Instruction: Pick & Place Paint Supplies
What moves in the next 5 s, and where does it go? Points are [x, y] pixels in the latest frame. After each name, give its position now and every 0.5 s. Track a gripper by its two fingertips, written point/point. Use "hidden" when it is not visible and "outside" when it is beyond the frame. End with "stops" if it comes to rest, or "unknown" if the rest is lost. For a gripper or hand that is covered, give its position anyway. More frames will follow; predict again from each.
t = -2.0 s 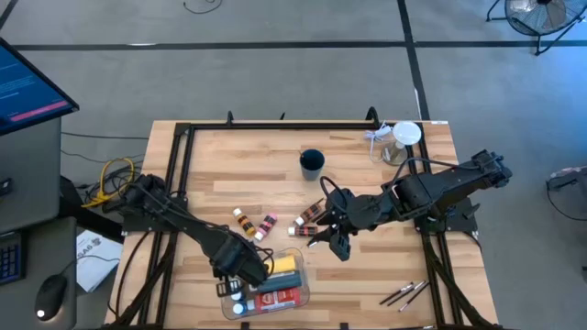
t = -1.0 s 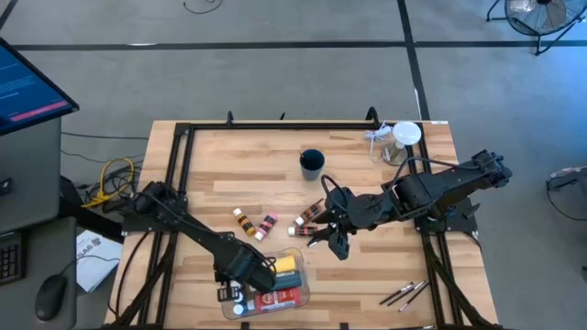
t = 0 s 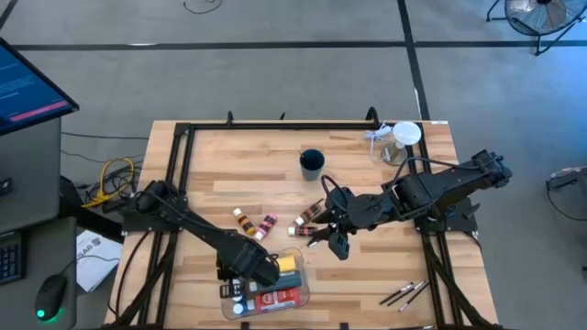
robot's left gripper: [222, 266]/[222, 270] [222, 266]/[222, 271] [221, 263]/[223, 273] [247, 231]/[251, 239] [272, 186]/[277, 192] [269, 190]/[270, 195] [259, 192]/[256, 196] [262, 197]/[260, 200] [264, 202]/[262, 205] stops
robot's right gripper: [312, 234]/[316, 222] [312, 234]/[316, 222] [312, 234]/[316, 222] [314, 233]/[317, 221] [313, 222]/[317, 211] [295, 200]/[300, 190] [279, 188]/[279, 179] [295, 203]/[297, 196] [316, 188]/[317, 183] [317, 191]/[317, 186] [325, 212]/[327, 206]

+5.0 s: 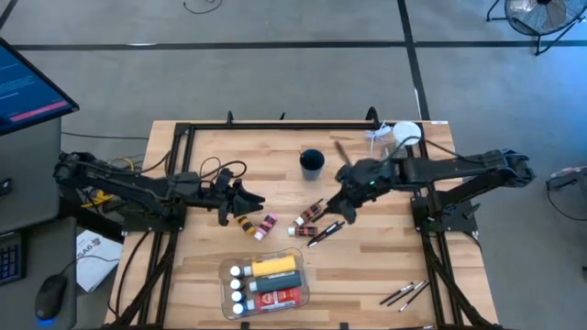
clear plastic tray: [264, 284] [264, 284] [264, 284] [264, 284] [264, 284] [264, 284] [263, 284] [258, 285] [254, 286] stops
small blue paint bottle: [242, 308] [242, 308] [242, 308] [242, 308] [242, 308] [242, 308] [241, 308] [235, 309] [232, 310] stops
robot's left gripper: [264, 202]/[263, 206] [263, 204]/[262, 207] [263, 203]/[262, 206] [263, 206]/[262, 208] [263, 205]/[262, 208] [263, 205]/[262, 208] [263, 205]/[262, 208] [266, 208]/[265, 211] [274, 219]/[274, 222] [292, 233]/[292, 236] [250, 197]/[250, 197]
robot's right gripper: [325, 212]/[327, 206] [322, 234]/[324, 228] [305, 229]/[306, 222] [312, 233]/[312, 226] [316, 237]/[317, 231] [315, 259]/[315, 252] [308, 270]/[308, 263] [300, 273]/[299, 266] [306, 268]/[306, 261] [321, 248]/[322, 242] [316, 218]/[316, 214]

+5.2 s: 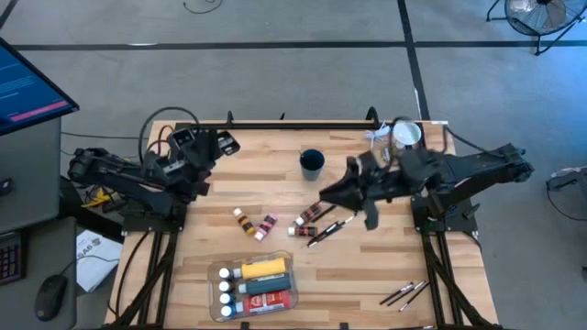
robot's left gripper: [210, 132]/[210, 132] [207, 194]/[207, 194] [263, 201]/[263, 201] [305, 198]/[305, 198] [300, 204]/[300, 204] [302, 204]/[302, 204] [302, 204]/[302, 204] [303, 198]/[303, 198] stops
robot's right gripper: [320, 197]/[319, 193] [316, 191]/[315, 186] [328, 202]/[327, 198] [371, 206]/[370, 202] [369, 222]/[367, 214] [344, 223]/[344, 214] [346, 196]/[346, 191] [357, 208]/[356, 202] [359, 218]/[358, 211] [354, 223]/[352, 216] [353, 222]/[351, 216]

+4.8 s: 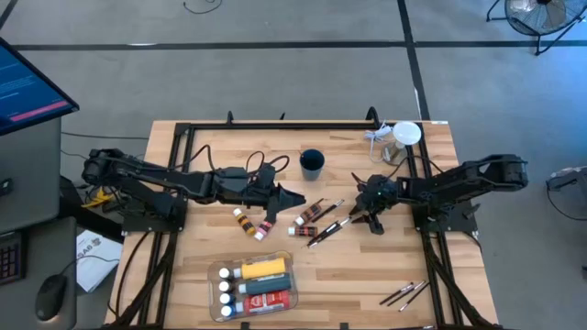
paintbrush with tan bristles: [333, 229] [333, 229] [333, 228] [334, 221] [336, 185] [334, 151] [320, 154] [311, 156] [309, 157] hidden [307, 157]
robot's left gripper: [304, 199]/[304, 199] [304, 199]/[304, 199] [305, 199]/[305, 199] [305, 199]/[305, 199] [305, 199]/[305, 199] [299, 196]/[299, 196] [291, 191]/[291, 191] [280, 186]/[280, 186] stops
robot's right gripper: [354, 223]/[352, 216] [352, 221]/[351, 216] [352, 220]/[352, 220] [349, 221]/[349, 221] [354, 175]/[354, 175] [347, 146]/[347, 146] [337, 142]/[337, 142] [330, 147]/[330, 147] [326, 152]/[325, 146] [328, 164]/[326, 154] [337, 216]/[336, 208]

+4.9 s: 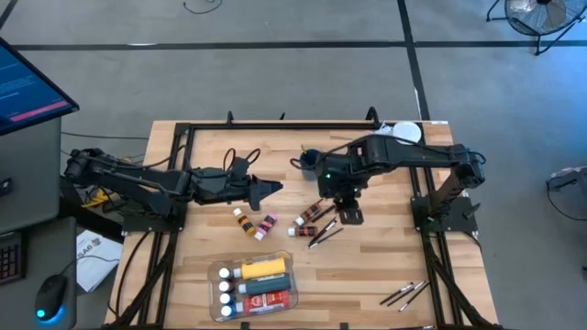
short black paintbrush: [396, 293] [396, 293] hidden hidden hidden [394, 292] [383, 287] [376, 282] [374, 280] hidden hidden
long black paintbrush: [406, 293] [406, 293] hidden hidden hidden hidden hidden [374, 274] [371, 270] [371, 270] hidden
thin black paintbrush: [415, 297] [415, 297] hidden hidden hidden hidden hidden [367, 267] [361, 266] stops
robot's left gripper: [281, 184]/[281, 184] [282, 202]/[282, 202] stops
robot's right gripper: [337, 212]/[335, 203] [347, 245]/[347, 239] [407, 286]/[407, 285] [421, 311]/[421, 311] [424, 308]/[424, 308] [413, 295]/[413, 295] [396, 281]/[396, 281] [360, 254]/[360, 254] [372, 272]/[372, 272] [381, 312]/[381, 312] [372, 291]/[372, 291]

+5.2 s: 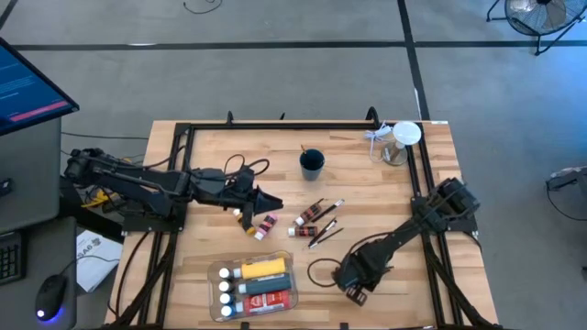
thin black paintbrush: hidden [367, 258] [373, 245] [379, 241] stops
robot's left gripper: [282, 203]/[282, 203] [282, 203]/[282, 203] [282, 203]/[282, 203] [282, 203]/[282, 203] [282, 201]/[282, 201] [282, 202]/[282, 202] [282, 201]/[282, 201] [282, 202]/[282, 202] [283, 197]/[283, 197] [282, 194]/[282, 194] [279, 176]/[279, 176]
robot's right gripper: [368, 281]/[368, 281] [353, 256]/[353, 256] [346, 227]/[346, 227] [358, 215]/[358, 215] [402, 242]/[402, 242] [397, 265]/[405, 260] [397, 265]/[406, 258] [378, 266]/[383, 263] [392, 264]/[394, 263] [393, 269]/[394, 268] [396, 251]/[398, 249]

